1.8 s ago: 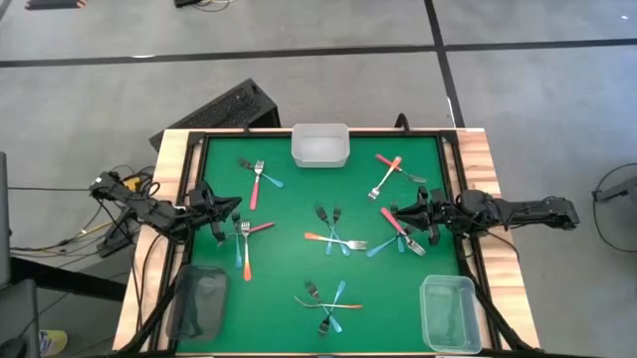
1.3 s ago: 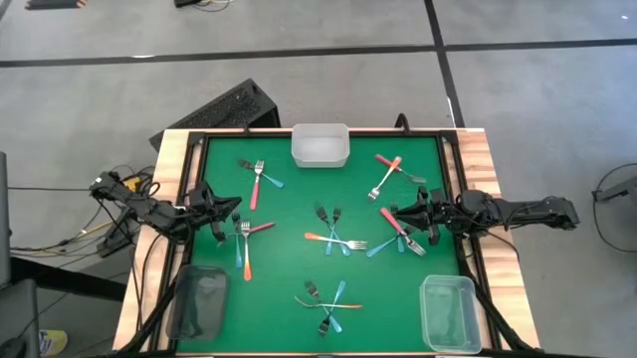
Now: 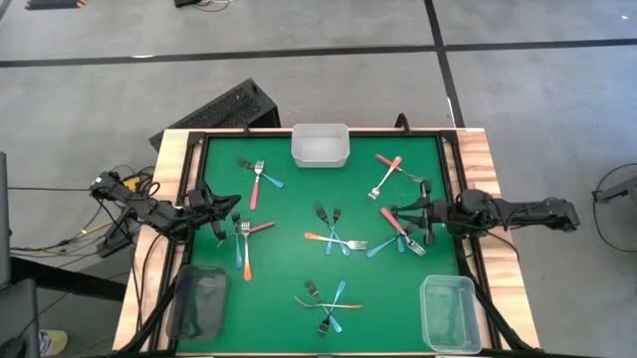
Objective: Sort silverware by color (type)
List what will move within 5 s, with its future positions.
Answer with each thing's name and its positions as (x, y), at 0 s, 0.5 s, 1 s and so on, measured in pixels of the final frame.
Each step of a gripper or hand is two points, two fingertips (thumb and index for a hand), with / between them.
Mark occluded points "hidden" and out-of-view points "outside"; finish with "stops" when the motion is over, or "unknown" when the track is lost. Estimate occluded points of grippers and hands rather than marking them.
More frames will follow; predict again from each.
pink-handled fork: (403, 232) (403, 232) (403, 232) (403, 232) (403, 232) (403, 230) (410, 234) (430, 258) (435, 279) (439, 300) (443, 316)
robot's left gripper: (240, 197)/(240, 197) (240, 198)/(240, 198) (243, 203)/(243, 203) (244, 211)/(244, 211) (248, 215)/(248, 215) (251, 215)/(251, 215) (251, 213)/(251, 213) (248, 207)/(248, 207) stops
robot's right gripper: (396, 216)/(396, 209) (397, 207)/(397, 202) (393, 208)/(394, 205) (392, 217)/(395, 213) (392, 228)/(399, 221) (395, 227)/(398, 224) (401, 224)/(404, 221) (430, 267)/(433, 264) (451, 299)/(456, 296) (435, 292)/(445, 286) (411, 244)/(420, 237)

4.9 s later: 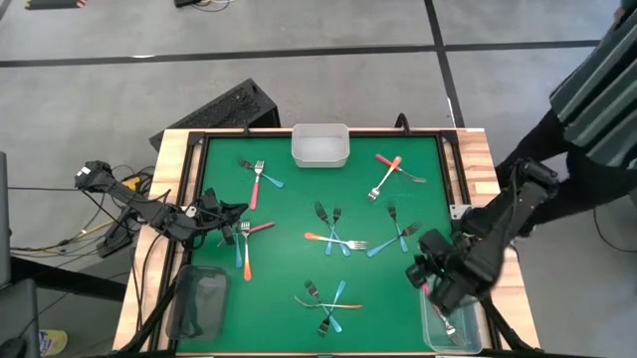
orange-handled fork: (385, 178) (385, 178) (385, 178) (385, 178) (385, 178) (384, 178) (380, 180) (357, 164) (328, 143) (320, 148) (318, 150)
robot's left gripper: (248, 206)/(248, 206) (250, 213)/(250, 213) (246, 201)/(249, 206) (248, 196)/(251, 200) (246, 191)/(250, 195) (245, 189)/(249, 193) (244, 189)/(248, 192) (250, 188)/(253, 192) (253, 192)/(257, 197) (254, 199)/(259, 204) (257, 210)/(260, 216)
robot's right gripper: (414, 252)/(423, 245) (380, 235)/(386, 226) (380, 188)/(388, 181) (392, 175)/(399, 170) (377, 187)/(384, 182) (378, 180)/(387, 180) (378, 179)/(381, 178) (350, 186)/(351, 185) (326, 145)/(327, 143) (321, 138)/(326, 131) (332, 171)/(340, 161)

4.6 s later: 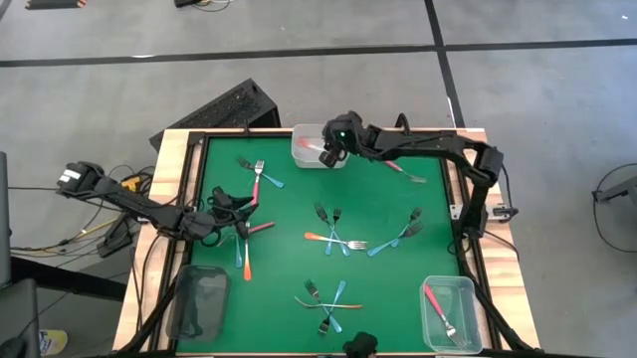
blue-handled fork: (332, 232) (332, 232) (333, 232) (335, 232) (336, 232) (323, 230) (294, 228) (288, 231) (286, 233) hidden hidden
blue-handled fork: (332, 230) (332, 230) (332, 230) (335, 231) (338, 233) (329, 243) (309, 263) stops
orange-handled fork: (335, 241) (335, 241) (335, 241) (336, 241) (338, 241) (336, 247) (330, 260) stops
robot's left gripper: (254, 199)/(258, 204) (258, 214)/(261, 220) (259, 214)/(261, 220) (259, 216)/(261, 221) (258, 215)/(261, 220) (260, 212)/(262, 218) (278, 217)/(280, 228) (291, 221)/(293, 230) (281, 238)/(281, 239) (231, 271)/(231, 271) (204, 293)/(204, 293)
robot's right gripper: (323, 139)/(330, 131) (335, 182)/(343, 173) (335, 211)/(343, 202) (334, 210)/(340, 203) (327, 213)/(327, 212) (313, 202)/(313, 202) (294, 210)/(294, 210) (291, 213)/(291, 213) (292, 216)/(293, 210) (299, 211)/(301, 205) (299, 210)/(301, 203)

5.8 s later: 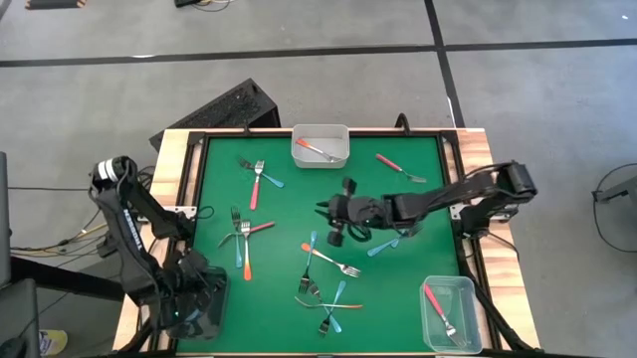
white round plate: hidden hidden hidden hidden hidden hidden (591, 334) (539, 204) (483, 136) (375, 53) (277, 9)
human hand: outside outside outside outside outside outside outside (517, 118)/(522, 136) (478, 105)/(486, 116) (372, 34)/(379, 41) outside
robot's left gripper: (209, 273)/(215, 280) (236, 253)/(241, 261) (267, 240)/(271, 250) (279, 242)/(283, 251) (279, 245)/(283, 254) (273, 202)/(277, 210) (280, 195)/(284, 204) (287, 228)/(290, 237) (280, 253)/(283, 262) stops
robot's right gripper: (316, 210)/(318, 203) (373, 217)/(376, 211) (392, 229)/(395, 223) (372, 253)/(374, 246) (344, 239)/(346, 233) (335, 217)/(339, 206) (345, 203)/(350, 194) (344, 242)/(348, 233) (357, 268)/(361, 259) (356, 271)/(360, 262) (348, 269)/(352, 260)

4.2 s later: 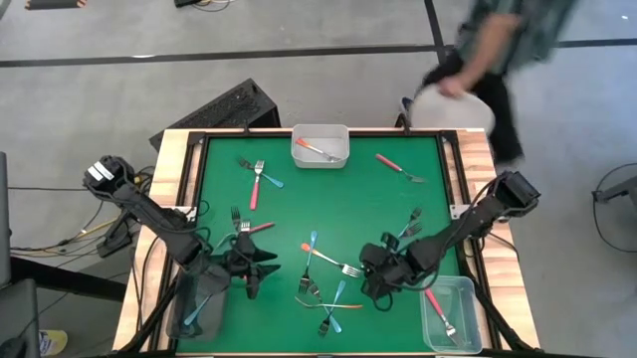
white round plate: (451, 115) (324, 12) (246, 7) (167, 1) hidden hidden hidden hidden hidden hidden hidden
human hand: (440, 86)/(447, 96) (327, 0)/(333, 4) outside outside outside outside outside outside outside outside outside
robot's left gripper: (277, 257)/(280, 266) (277, 254)/(280, 263) (277, 250)/(281, 258) (275, 264)/(277, 273) (273, 260)/(275, 270) (290, 221)/(292, 230) (277, 190)/(278, 196) (268, 163)/(268, 169) (269, 192)/(271, 198) (269, 211)/(272, 217) (245, 195)/(247, 204)
robot's right gripper: (360, 269)/(364, 260) (354, 272)/(357, 263) (349, 269)/(352, 260) (338, 265)/(342, 257) (337, 266)/(341, 258) (329, 241)/(331, 233) (328, 223)/(333, 218) (328, 222)/(332, 216) (325, 228)/(328, 222) (333, 237)/(338, 233) (344, 258)/(351, 255)

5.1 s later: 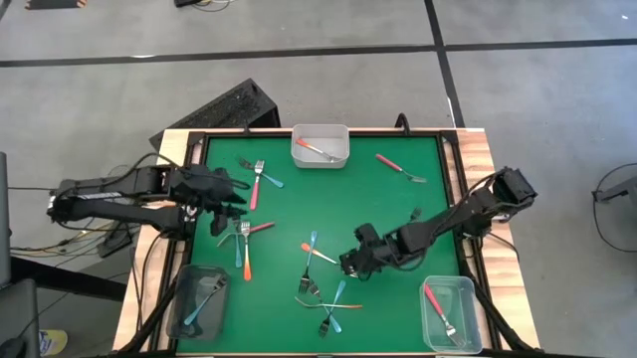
pink-handled fork: (400, 169) (400, 169) (400, 169) (400, 169) (400, 170) (398, 176) (403, 197) (431, 238) (435, 282) (435, 300) (435, 300)
robot's left gripper: (247, 204)/(248, 212) (233, 176)/(236, 184) (241, 152)/(247, 158) (254, 143)/(259, 149) (251, 142)/(258, 146) (251, 146)/(256, 151) (253, 157)/(257, 163) (257, 166)/(261, 172) (260, 174)/(264, 181) (260, 162)/(264, 169) (268, 171)/(271, 177)
robot's right gripper: (345, 262)/(353, 259) (351, 258)/(357, 250) (360, 198)/(368, 193) (381, 170)/(389, 164) (395, 176)/(402, 169) (397, 177)/(398, 176) (398, 198)/(400, 197) (433, 243)/(436, 242) (436, 299)/(440, 297) (413, 282)/(426, 276) (378, 232)/(385, 221)

